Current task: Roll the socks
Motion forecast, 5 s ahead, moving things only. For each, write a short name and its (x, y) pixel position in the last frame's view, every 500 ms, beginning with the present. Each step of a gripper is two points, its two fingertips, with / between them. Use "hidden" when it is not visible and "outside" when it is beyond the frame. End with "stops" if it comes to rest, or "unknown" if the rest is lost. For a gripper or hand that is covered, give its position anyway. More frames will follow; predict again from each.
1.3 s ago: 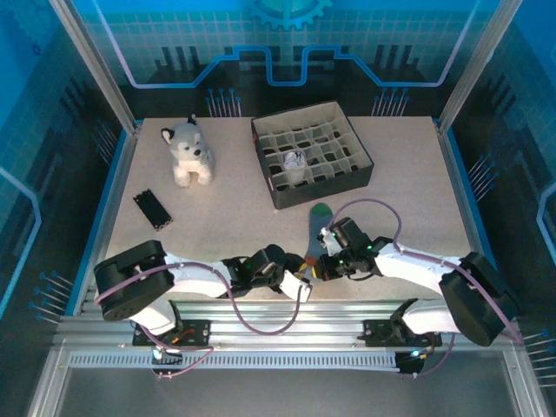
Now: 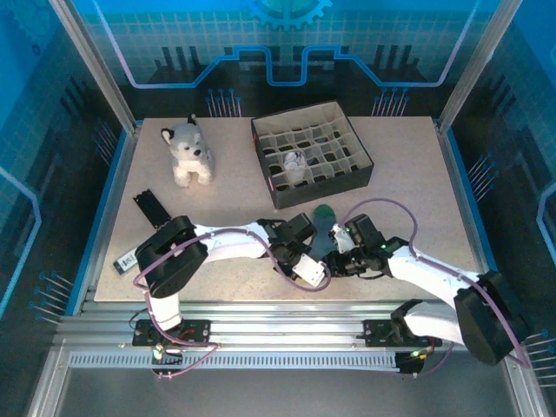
blue sock with green toe: (321, 237) (318, 240) (314, 243) (311, 246) (309, 247) (307, 249) (303, 249) stops
robot's left gripper: (305, 271)/(303, 273) (299, 276)/(298, 278) (296, 277)/(296, 279) (295, 276)/(294, 277) (295, 276)/(295, 277) (292, 276)/(292, 277) (286, 254)/(284, 265) (283, 264)/(280, 278) (290, 266)/(286, 278) stops
robot's right gripper: (319, 270)/(325, 270) (324, 277)/(329, 274) (308, 295)/(315, 282) (304, 287)/(311, 273) (298, 287)/(306, 272) (301, 277)/(301, 277) (301, 278)/(302, 278) (300, 277)/(300, 277) (295, 274)/(296, 273) stops

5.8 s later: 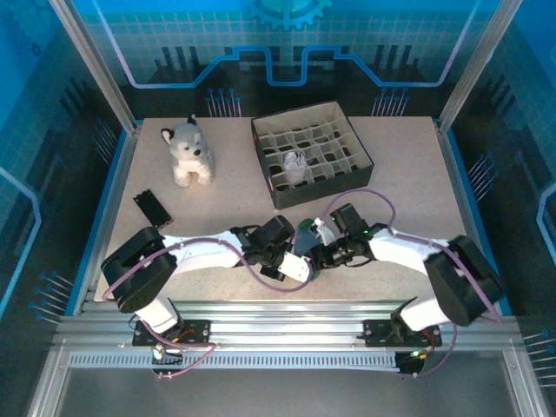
blue sock with green toe: (307, 248) (307, 260) (306, 259) (306, 259) (303, 256) (300, 254) (295, 252) (292, 249) (293, 250) (292, 256) (289, 258)
robot's left gripper: (293, 268)/(293, 268) (294, 274)/(294, 275) (296, 269)/(296, 269) (297, 270)/(297, 270) (294, 269)/(294, 270) (291, 265)/(291, 270) (292, 259)/(290, 271) (294, 259)/(290, 271) (293, 261)/(293, 261) (286, 256)/(286, 256) (280, 264)/(280, 264)
robot's right gripper: (302, 267)/(310, 265) (323, 265)/(332, 259) (312, 276)/(323, 265) (307, 276)/(318, 264) (307, 273)/(309, 270) (306, 268)/(306, 268) (303, 264)/(303, 264) (302, 263)/(302, 263) (306, 261)/(306, 261) (314, 263)/(323, 259) (302, 279)/(311, 264)

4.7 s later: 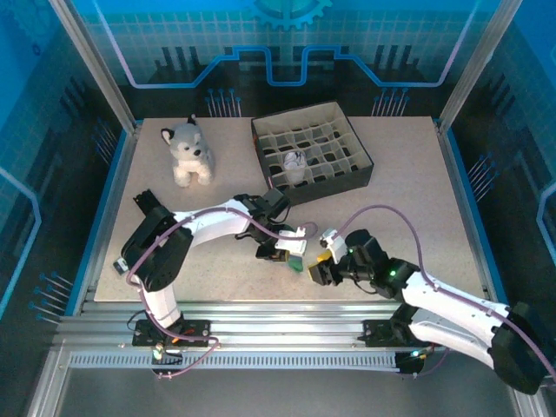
blue sock with green toe: (291, 258) (288, 258) (285, 258) (284, 258) (284, 258) (284, 258) (282, 259) stops
robot's left gripper: (285, 259)/(285, 259) (280, 265)/(280, 265) (282, 263)/(282, 263) (283, 261)/(283, 261) (284, 256)/(283, 259) (285, 248)/(285, 258) (269, 256)/(272, 269) (271, 253)/(272, 267) (272, 257)/(267, 272) (277, 258)/(271, 272) (281, 258)/(281, 259)
robot's right gripper: (309, 268)/(318, 259) (297, 282)/(305, 264) (289, 278)/(297, 259) (289, 272)/(297, 255) (295, 261)/(295, 261) (299, 262)/(299, 262) (289, 269)/(289, 269) (287, 271)/(287, 271) (286, 265)/(286, 265) (288, 263)/(288, 262) (292, 260)/(292, 260)

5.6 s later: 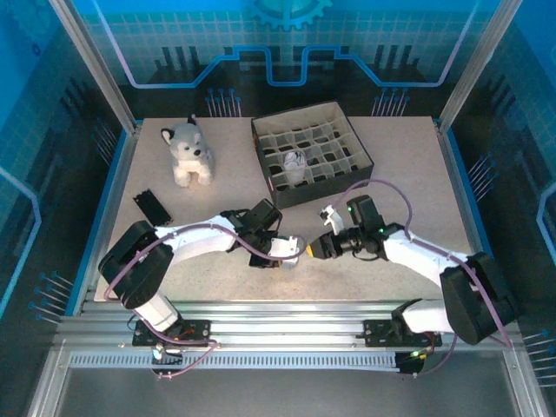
robot's right gripper: (308, 249)/(313, 246) (296, 273)/(302, 259) (287, 274)/(293, 256) (287, 265)/(287, 265) (291, 274)/(296, 258) (300, 261)/(306, 246) (292, 255)/(298, 243) (293, 262)/(298, 254) (293, 271)/(298, 253) (288, 275)/(293, 256) (287, 268)/(288, 265)

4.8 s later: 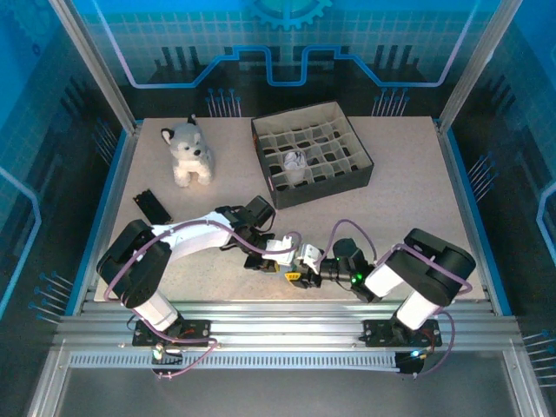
blue sock with green toe: (278, 264) (278, 262) (272, 260) (267, 259) (267, 257) (268, 256) (269, 255) (271, 253) (272, 256) (274, 260) (273, 262)
robot's left gripper: (278, 268)/(278, 269) (277, 259)/(275, 266) (274, 250)/(274, 260) (254, 239)/(259, 251) (255, 238)/(264, 252) (264, 243)/(273, 254) (264, 245)/(273, 253) (270, 245)/(271, 246) (270, 251)/(271, 252) (270, 256)/(271, 256) (267, 259)/(268, 259)
robot's right gripper: (286, 273)/(290, 257) (288, 265)/(288, 265) (284, 265)/(284, 265) (278, 260)/(278, 260) (281, 258)/(281, 258) (284, 259)/(284, 259) (285, 257)/(285, 257) (288, 256)/(293, 254) (302, 246)/(313, 245) (296, 264)/(310, 268) (283, 265)/(297, 271)

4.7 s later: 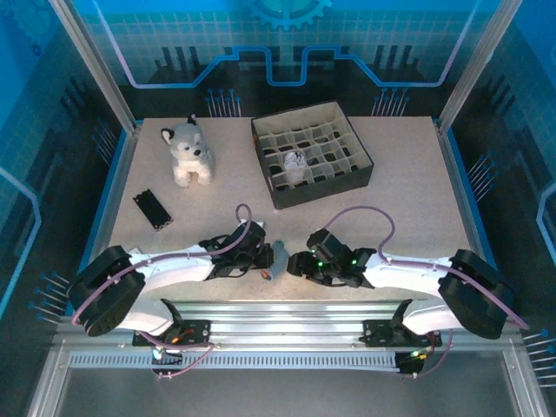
blue sock with green toe: (275, 262) (273, 262) (269, 265) (269, 267) (269, 269) (269, 271) (267, 271) (263, 271) (261, 255) (262, 239) (284, 209)
robot's left gripper: (269, 257)/(270, 257) (266, 259)/(268, 259) (262, 262)/(263, 262) (263, 264)/(264, 264) (262, 266)/(263, 265) (262, 267)/(263, 267) (260, 269)/(261, 268) (257, 271)/(258, 271) (252, 267)/(253, 267) (250, 248)/(257, 248) (252, 240)/(259, 239)
robot's right gripper: (290, 267)/(304, 272) (283, 264)/(296, 271) (279, 263)/(294, 270) (273, 259)/(287, 265) (274, 262)/(289, 270) (270, 265)/(284, 274) (264, 265)/(278, 273) (263, 268)/(266, 269) (259, 263)/(262, 263) (264, 234)/(268, 234) (288, 223)/(292, 223)

